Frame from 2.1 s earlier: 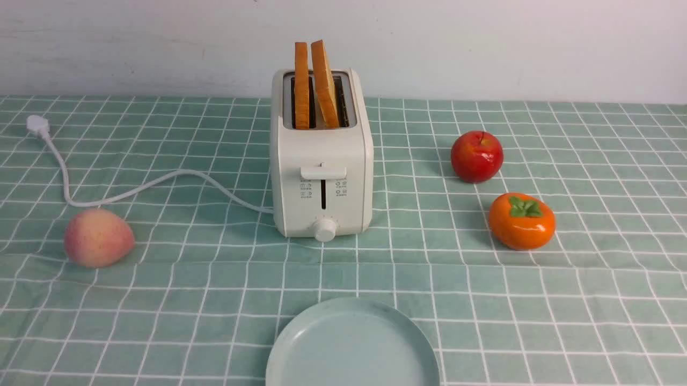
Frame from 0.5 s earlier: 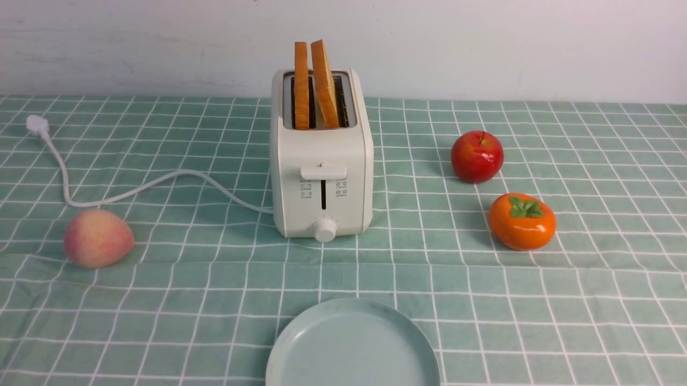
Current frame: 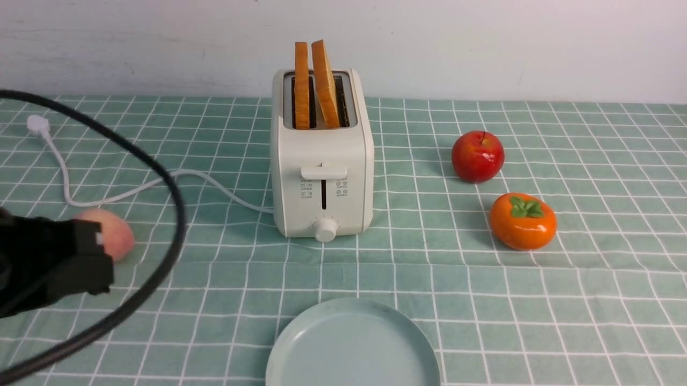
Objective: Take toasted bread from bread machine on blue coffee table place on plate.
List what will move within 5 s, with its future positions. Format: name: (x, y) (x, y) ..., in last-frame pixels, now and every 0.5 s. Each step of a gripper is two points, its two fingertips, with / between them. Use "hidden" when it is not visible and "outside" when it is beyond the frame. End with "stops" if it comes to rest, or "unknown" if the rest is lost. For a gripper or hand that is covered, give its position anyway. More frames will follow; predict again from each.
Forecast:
toasted bread slice: (302, 92) (302, 92) (302, 92) (299, 93) (288, 64) (307, 122) (350, 316) (347, 364) (338, 373) stops
robot's left gripper: (103, 270)/(103, 270) (262, 181)/(262, 181) (289, 82)/(304, 80) (283, 80)/(306, 81) (280, 61)/(282, 61) (241, 37)/(243, 37) (331, 288)/(333, 288) (293, 340)/(313, 337) (216, 282)/(216, 282) (113, 266)/(113, 266) (87, 379)/(87, 379)
robot's right gripper: outside outside outside outside outside outside outside (650, 347)/(655, 348) (671, 118)/(677, 119) (454, 81)/(475, 80) (333, 79)/(374, 75)

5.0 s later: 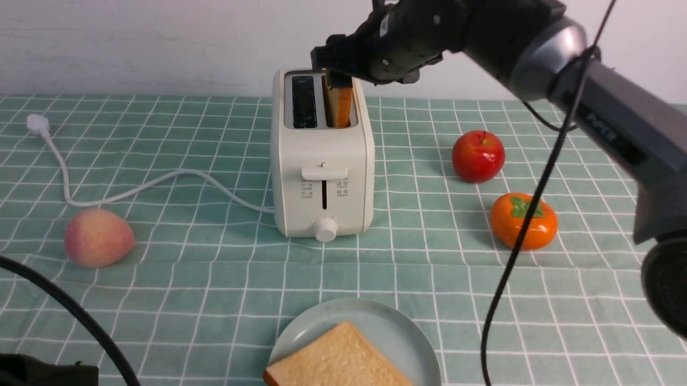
toasted bread slice: (338, 373) (338, 373) (338, 373) (324, 379) stops
toasted bread slice: (338, 90) (379, 36) (383, 232) (353, 344) (362, 360) stops
light blue plate: (353, 371) (353, 371) (353, 371) (342, 379) stops
robot's left gripper: (87, 379)/(87, 379) outside (77, 361)/(77, 361) (77, 361)/(77, 361) (76, 362)/(76, 362) (76, 362)/(76, 362) (80, 349)/(80, 349) (72, 347)/(72, 347) (58, 362)/(58, 362) (53, 365)/(53, 365) outside
robot's right gripper: (333, 79)/(374, 75) outside (420, 132)/(428, 132) (359, 324)/(366, 323) (363, 315)/(401, 303) (499, 173)/(505, 172) outside outside outside stops

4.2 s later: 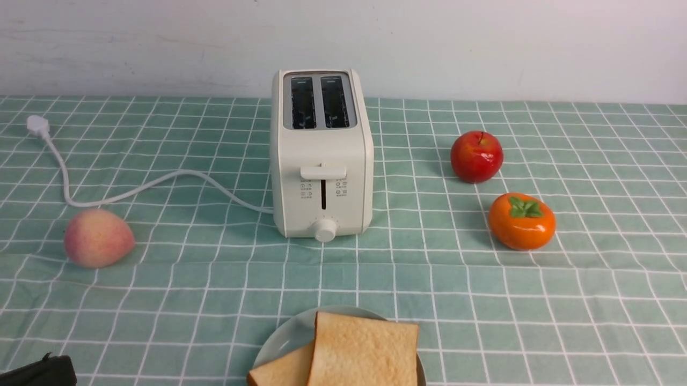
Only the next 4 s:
robot's left gripper: (62, 371)/(62, 371) (21, 369)/(21, 369) outside stops

